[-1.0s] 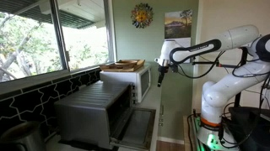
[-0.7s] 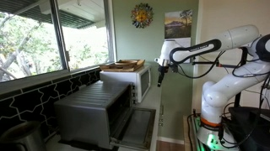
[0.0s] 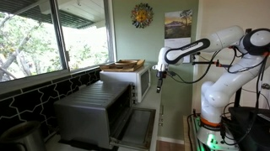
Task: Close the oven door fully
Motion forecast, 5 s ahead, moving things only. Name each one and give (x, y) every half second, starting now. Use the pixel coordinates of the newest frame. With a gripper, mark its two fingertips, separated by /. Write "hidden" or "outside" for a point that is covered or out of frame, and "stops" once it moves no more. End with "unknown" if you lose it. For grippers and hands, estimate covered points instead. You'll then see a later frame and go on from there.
toaster oven door with glass and metal handle: (138, 126) (138, 126) (138, 126) (138, 126) (138, 126) (137, 123) (134, 117) (129, 113) (124, 111) stops
gripper: (159, 91)/(158, 93) (157, 101)/(157, 100) (155, 105)/(155, 102) (152, 109)/(154, 105) (155, 112)/(155, 107) (154, 107)/(154, 99) (148, 100)/(147, 90) (144, 91)/(143, 80) (141, 90)/(140, 78) (144, 89)/(142, 80) (149, 81)/(148, 76)

